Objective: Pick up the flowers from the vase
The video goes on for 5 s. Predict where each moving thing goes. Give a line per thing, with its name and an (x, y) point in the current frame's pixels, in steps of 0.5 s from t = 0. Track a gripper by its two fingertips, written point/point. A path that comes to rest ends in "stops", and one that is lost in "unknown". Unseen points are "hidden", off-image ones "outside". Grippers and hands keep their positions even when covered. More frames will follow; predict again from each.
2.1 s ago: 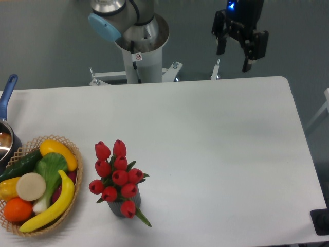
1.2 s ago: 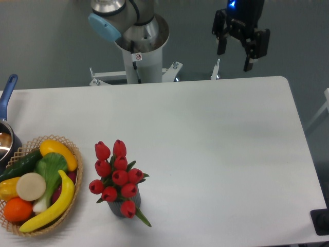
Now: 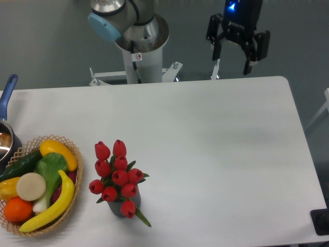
gripper: (246, 72)/(217, 59) (240, 79)/(209, 68) (222, 93)/(190, 81) (201, 119)/(168, 107) (188, 132)/(154, 120) (174, 146)/(144, 130) (157, 160)/(130, 139) (161, 164)/(136, 142) (150, 174)/(127, 150) (147, 181)/(125, 156) (144, 188)/(123, 162)

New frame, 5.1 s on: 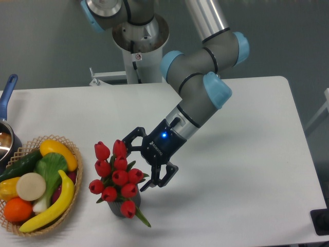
red tulip bouquet: (118, 179) (118, 179) (118, 179) (116, 180) (114, 179) (114, 178) (113, 176) (114, 174) (111, 166) (109, 157) (109, 149)
gripper: (143, 188)/(121, 162) (136, 191)/(116, 165) (129, 196)/(110, 169) (125, 197)/(107, 170) (122, 196)/(107, 172) (120, 193)/(108, 176) (118, 191)/(109, 177) (118, 188)/(108, 174) (116, 180)/(105, 166) (114, 175)/(102, 161) (117, 174)/(104, 159)

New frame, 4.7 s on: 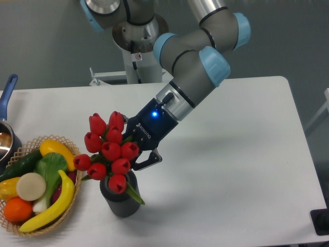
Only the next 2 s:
red tulip bouquet: (108, 154) (109, 145) (133, 132) (156, 118) (175, 108)
gripper: (115, 175)/(103, 160) (115, 172)/(101, 156) (106, 160)/(91, 144) (115, 149)/(98, 133) (186, 134)/(165, 121)

